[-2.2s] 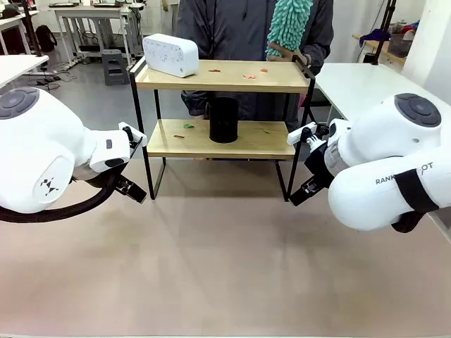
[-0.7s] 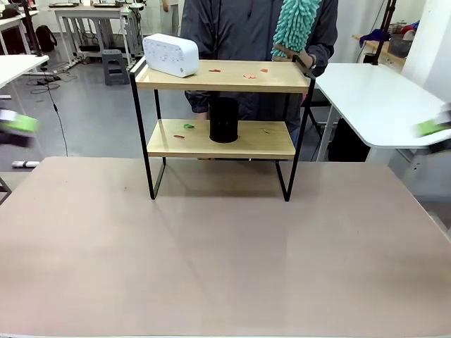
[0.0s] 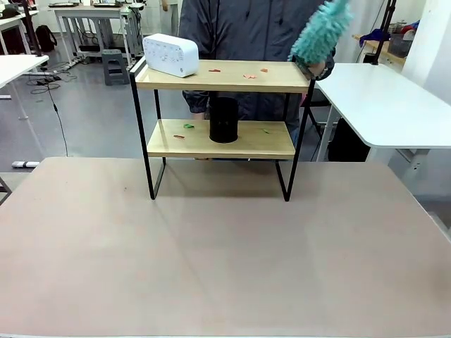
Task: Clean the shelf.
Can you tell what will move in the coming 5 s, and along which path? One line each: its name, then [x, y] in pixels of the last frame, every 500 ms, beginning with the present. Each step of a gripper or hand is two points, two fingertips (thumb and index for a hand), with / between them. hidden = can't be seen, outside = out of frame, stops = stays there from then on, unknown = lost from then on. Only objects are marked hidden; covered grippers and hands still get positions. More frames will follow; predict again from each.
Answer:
teal microfiber duster: [326, 24] [350, 88] [347, 100] [346, 100] [345, 100] [345, 101] [346, 100] [362, 101] [401, 104] [431, 109] [430, 119]
hand on the left: [209, 149]/[206, 159] [211, 149]/[208, 159] [210, 149]/[208, 159] [210, 149]/[207, 159] [210, 149]/[207, 159] [210, 149]/[207, 159] [209, 149]/[207, 159] [209, 149]/[206, 159] outside outside [134, 142]/[120, 142]
hand on the right: [314, 56]/[297, 58] [332, 83]/[316, 97] [335, 84]/[321, 100] [334, 84]/[320, 100] [333, 85]/[319, 101] [332, 86]/[319, 101] [331, 84]/[318, 100] [330, 82]/[317, 97] outside outside outside
robot's right gripper: outside outside outside [386, 100]/[375, 62] [369, 119]/[357, 84] [360, 111]/[356, 99] [358, 107]/[356, 104] [359, 108]/[358, 104] [428, 99]/[426, 95] outside outside

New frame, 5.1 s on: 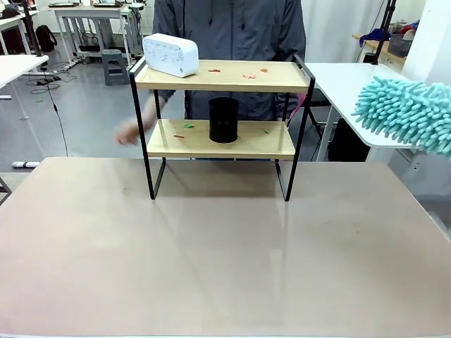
teal microfiber duster: [430, 121] [430, 121] [430, 118] [419, 91] [373, 8] [360, 23] [330, 43] [299, 57] [270, 64] [271, 64] [279, 64]
white rounded box: [171, 55] [178, 28] [189, 7] [215, 6] [219, 7] [217, 8] [228, 6] [245, 5] [265, 5] stops
red paper scrap: [214, 70] [214, 70] [214, 70] [214, 70] [214, 70] [214, 70] [214, 70] [214, 70] [214, 70] [196, 123] [173, 189]
twisted pink paper scrap: [249, 77] [249, 77] [249, 77] [249, 77] [249, 77] [249, 77] [249, 77] [245, 77] [235, 77] [220, 117] [204, 166]
short salmon paper scrap: [264, 70] [264, 70] [264, 70] [264, 70] [264, 70] [264, 70] [264, 70] [254, 71] [230, 71] [205, 123] [180, 188]
hand on the left: [134, 142]/[120, 142] [150, 64]/[151, 70] [172, 3]/[185, 12] [206, 8]/[226, 5] [210, 10]/[230, 7] [207, 10]/[227, 6] [218, 6]/[238, 4] [234, 3]/[255, 2] [254, 3]/[274, 3] stops
hand on the right: outside outside [281, 145]/[282, 156] [271, 143]/[271, 156] [272, 143]/[272, 156] [273, 144]/[273, 156] [279, 144]/[279, 156] [286, 145]/[287, 158] [293, 148]/[294, 161] stops
robot's right gripper: outside outside outside outside [406, 29]/[400, 28] [390, 45]/[384, 45] [344, 65]/[338, 65] [320, 79]/[315, 79] [292, 87]/[287, 86] [270, 83]/[266, 84] [328, 84]/[328, 85]

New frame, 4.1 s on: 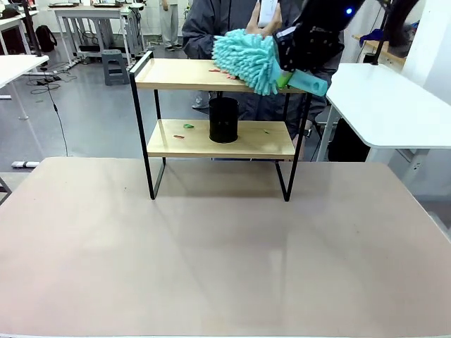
teal microfiber duster: [264, 65] [272, 64] [281, 64] [341, 75] [426, 118] [428, 139] [430, 132] [430, 132] [430, 132] [405, 166] [350, 177]
white rounded box: [268, 5] [266, 5] [263, 5] [260, 5] [253, 5] [213, 26] [166, 54] stops
black cylindrical cup: [223, 120] [223, 120] [223, 120] [223, 120] [223, 120] [223, 120] [223, 120] [223, 120] [227, 95] [228, 36] [224, 11]
red paper scrap: [214, 70] [191, 136] [169, 202] [155, 242] stops
twisted pink paper scrap: [233, 77] [217, 126] [201, 175] [191, 205] stops
short salmon paper scrap: [225, 71] [200, 136] [175, 201] [161, 239] stops
hand on the left: [258, 3]/[278, 4] [255, 3]/[276, 3] [253, 2]/[273, 3] [250, 2]/[271, 3] [243, 3]/[264, 4] [213, 22]/[212, 18] [183, 32]/[161, 28] [233, 95]/[195, 87] [240, 91]/[219, 99] [223, 29]/[232, 37] [212, 2]/[232, 7]
robot's right gripper: [287, 86]/[282, 85] [275, 82]/[271, 82] [333, 84]/[334, 84] [409, 80]/[410, 78] outside outside outside outside outside outside [387, 204]/[383, 205]

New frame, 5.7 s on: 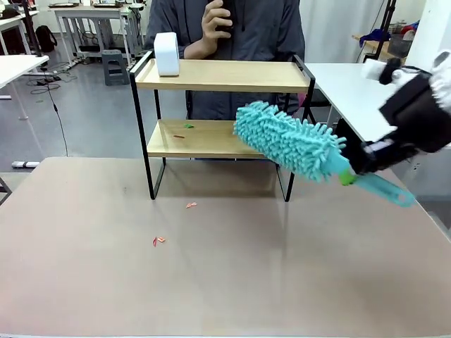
teal microfiber duster: [317, 151] [293, 137] [282, 130] [277, 134] [272, 138] [259, 140] [234, 139] [218, 141] [213, 146] [210, 152] [276, 149]
black cylindrical cup: [222, 16] [235, 13] [257, 9] [262, 10] stops
green paper scrap: [188, 126] [188, 126] [188, 126] [188, 126] [188, 126] [188, 126] [188, 126] [185, 127] hidden hidden [166, 208]
thin red paper scrap: [179, 137] [179, 137] [179, 137] [179, 137] [179, 137] [179, 137] [179, 137] [179, 137] hidden hidden [164, 204]
hand on the left: [215, 2]/[230, 13] [227, 2]/[244, 15] [250, 1]/[267, 11] [254, 0]/[270, 9] [253, 0]/[269, 9] [252, 0]/[268, 10] stops
robot's right gripper: [349, 181]/[345, 181] [313, 164]/[308, 163] [292, 153]/[287, 151] [286, 162]/[281, 160] [281, 166]/[276, 165] [268, 165]/[264, 164] [242, 165]/[238, 164] [232, 167]/[228, 166] [233, 168]/[229, 167] [242, 174]/[239, 175] [312, 175]/[310, 175]

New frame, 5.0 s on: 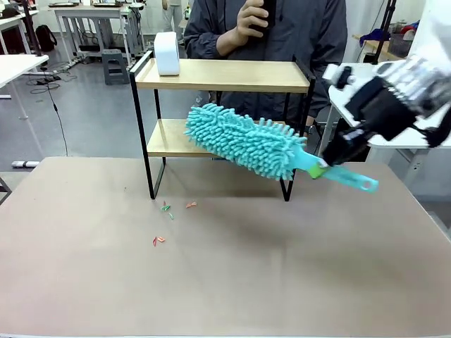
teal microfiber duster: [276, 149] [297, 157] [431, 154] [435, 155] [434, 154] [434, 138] [428, 116] [388, 166] [377, 177] [314, 171] [295, 146]
black cylindrical cup: [261, 12] [261, 13] [264, 13] [263, 13] [241, 71] [226, 110] [221, 118] stops
hand on the left: [254, 1]/[268, 13] [254, 1]/[268, 14] [255, 1]/[270, 14] [255, 1]/[269, 14] [247, 62]/[238, 70] [241, 105]/[216, 108] [235, 119]/[210, 121] [221, 132]/[214, 143] [221, 137]/[214, 148] outside outside
hand on the right: [297, 149]/[299, 161] outside [297, 149]/[299, 161] [297, 149]/[299, 161] [297, 149]/[299, 161] [297, 149]/[299, 161] [297, 149]/[299, 161] outside [304, 154]/[307, 166] outside outside
robot's left gripper: outside outside outside outside outside outside outside/[17, 116] [88, 118]/[121, 124] [91, 102]/[123, 111] [198, 129]/[215, 128] [224, 164]/[242, 157]
robot's right gripper: [312, 175]/[310, 175] [345, 187]/[345, 187] outside outside outside outside outside outside outside [407, 161]/[413, 163] [385, 147]/[389, 148]

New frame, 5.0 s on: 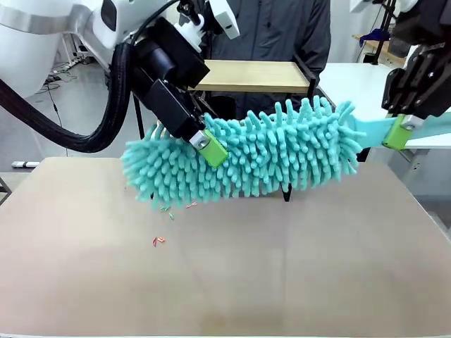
teal microfiber duster: [295, 146] [296, 146] [297, 146] [300, 145] [203, 103] [106, 61] [8, 18] [46, 123] [41, 117] stops
hand on the left: outside outside outside outside outside outside [206, 148]/[202, 159] [197, 147]/[190, 159] [105, 121]/[91, 119] [80, 93]/[70, 90] [81, 90]/[72, 88]
robot's left gripper: [224, 164]/[242, 157] [237, 176]/[241, 174] [237, 177]/[237, 176] [235, 178]/[238, 176] [222, 186]/[225, 184] [168, 137]/[173, 138] outside [49, 122]/[50, 129] [42, 118]/[43, 125] [44, 119]/[45, 126] [38, 106]/[42, 138]
robot's right gripper: [385, 147]/[389, 148] [382, 145]/[387, 146] [383, 145]/[388, 146] [377, 133]/[407, 135] [410, 89]/[436, 61] [404, 178]/[395, 153] [418, 146]/[418, 118] [416, 150]/[415, 122] stops

